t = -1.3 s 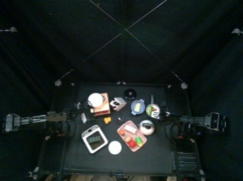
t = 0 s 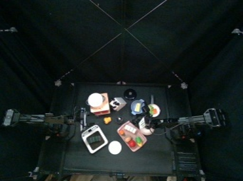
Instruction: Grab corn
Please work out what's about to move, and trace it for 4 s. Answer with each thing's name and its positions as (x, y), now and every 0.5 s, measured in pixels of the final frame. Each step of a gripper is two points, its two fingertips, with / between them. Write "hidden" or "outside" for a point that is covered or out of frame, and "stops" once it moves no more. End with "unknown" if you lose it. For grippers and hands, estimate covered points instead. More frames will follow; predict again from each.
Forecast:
robot's right gripper: (131, 121)/(135, 118) (129, 125)/(135, 122) (132, 130)/(138, 128) (134, 141)/(142, 138) stops

